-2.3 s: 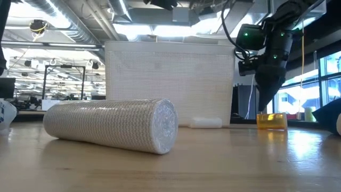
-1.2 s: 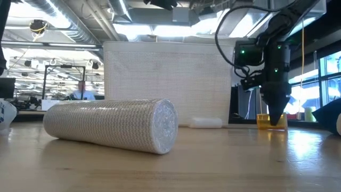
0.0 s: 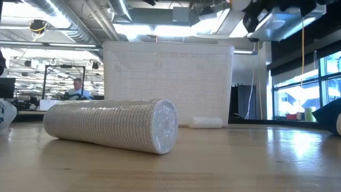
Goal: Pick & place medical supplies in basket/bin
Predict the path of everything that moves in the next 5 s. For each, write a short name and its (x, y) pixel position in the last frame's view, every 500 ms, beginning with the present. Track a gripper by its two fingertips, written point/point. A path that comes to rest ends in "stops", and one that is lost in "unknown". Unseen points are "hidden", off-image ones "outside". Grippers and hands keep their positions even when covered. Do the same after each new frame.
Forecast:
amber pill bottle: (230, 1) (201, 29) hidden hidden hidden hidden hidden hidden hidden hidden hidden
robot's left gripper: (154, 4)/(158, 0) (139, 5)/(142, 1) (134, 14)/(137, 10) (134, 14)/(137, 10) (118, 17)/(121, 12) (74, 43)/(76, 39) (10, 75)/(5, 74) outside outside (15, 92)/(12, 92) outside
robot's right gripper: outside (198, 22)/(200, 28) (192, 78)/(192, 80) (199, 107)/(198, 109) (201, 109)/(200, 110) (201, 109)/(200, 110) (201, 109)/(200, 110) (201, 107)/(201, 108) (191, 83)/(193, 85) (180, 13)/(178, 25) outside

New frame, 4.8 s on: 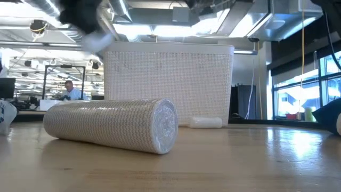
white mesh basket: (168, 84) (168, 84) (168, 84) (168, 84) (168, 84) (168, 84) (168, 84) (169, 84) (169, 84) (171, 84) (176, 84)
robot's left gripper: (97, 43)/(102, 38) outside outside outside outside outside outside outside (135, 9)/(140, 5) (142, 34)/(138, 26) (117, 69)/(98, 61)
robot's right gripper: outside outside outside outside outside (189, 50)/(188, 53) (200, 89)/(199, 88) (207, 109)/(206, 108) (208, 112)/(206, 110) (209, 112)/(207, 110) (215, 110)/(214, 108)

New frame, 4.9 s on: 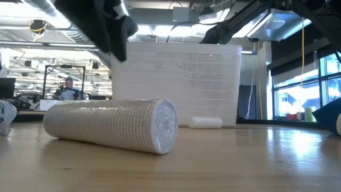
wrapped beige elastic bandage roll: (111, 126) (112, 126) (114, 119) (118, 86) (145, 48) (161, 25) hidden hidden hidden hidden hidden
robot's left gripper: (123, 60)/(108, 51) (106, 108)/(81, 105) (102, 123)/(94, 123) (109, 72)/(105, 70) outside (155, 49)/(156, 49) (155, 75)/(156, 75) (147, 65)/(148, 65) (147, 64)/(148, 63) (143, 87)/(144, 86) (140, 96)/(141, 95)
robot's right gripper: (214, 113)/(213, 109) (204, 81)/(205, 81) (201, 0)/(198, 14) outside/(220, 7) (224, 31)/(218, 36) (225, 55)/(219, 57) (225, 63)/(221, 67) (223, 63)/(219, 66) (217, 61)/(216, 63) (217, 60)/(216, 63) (220, 64)/(218, 66)

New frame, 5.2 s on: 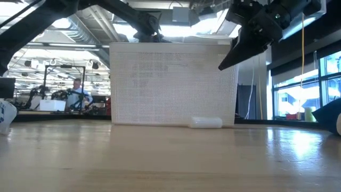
white mesh basket: (174, 84) (171, 84) (170, 84) (169, 84) (169, 83) (170, 82) (170, 82) (168, 83) (171, 79) (168, 81) (168, 80)
robot's left gripper: (139, 96)/(141, 95) (142, 87)/(145, 85) (155, 55)/(160, 52) (164, 15)/(168, 9) (166, 7)/(169, 0) (167, 6)/outside (167, 6)/outside stops
robot's right gripper: (221, 65)/(219, 67) (220, 95)/(217, 91) (211, 110)/(208, 103) (210, 128)/(207, 118) (207, 124)/(205, 115) (209, 123)/(208, 116) (208, 124)/(207, 118) (210, 127)/(206, 116) (209, 124)/(206, 112) (209, 124)/(206, 113) (208, 131)/(206, 119)

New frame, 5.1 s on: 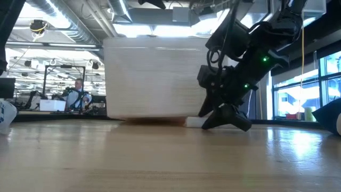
small white gauze roll: (201, 122) (201, 122) (202, 118) (202, 114) (203, 110) (214, 113) hidden hidden hidden hidden hidden
robot's left gripper: (165, 7)/(168, 0) (164, 8)/(167, 1) (164, 8)/(167, 1) (164, 8)/(167, 1) (162, 9)/(165, 2) (158, 12)/(161, 5) (154, 14)/(157, 7) (143, 6)/outside outside outside outside
robot's right gripper: (206, 131)/(203, 119) (205, 126)/(204, 115) (204, 126)/(203, 121) (204, 124)/(204, 124) (204, 107)/(204, 107) (212, 111)/(212, 111) (235, 52)/(235, 52) outside (159, 35)/(159, 35) (148, 90)/(148, 90) (148, 93)/(150, 93)

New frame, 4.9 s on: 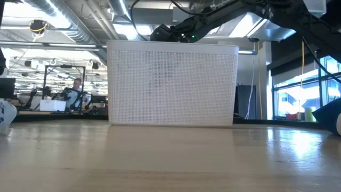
robot's left gripper: outside outside outside (116, 9)/(122, 3) (129, 17)/(135, 10) (129, 20)/(133, 14) (133, 19)/(137, 14) (133, 19)/(137, 14) (131, 18)/(132, 11) outside outside
robot's right gripper: (148, 93)/(149, 93) (156, 70)/(158, 71) (183, 28)/(185, 33) (202, 11)/(202, 20) (281, 27)/(270, 41) outside/(327, 58) outside outside (290, 61)/(290, 61) outside (158, 34)/(158, 34)

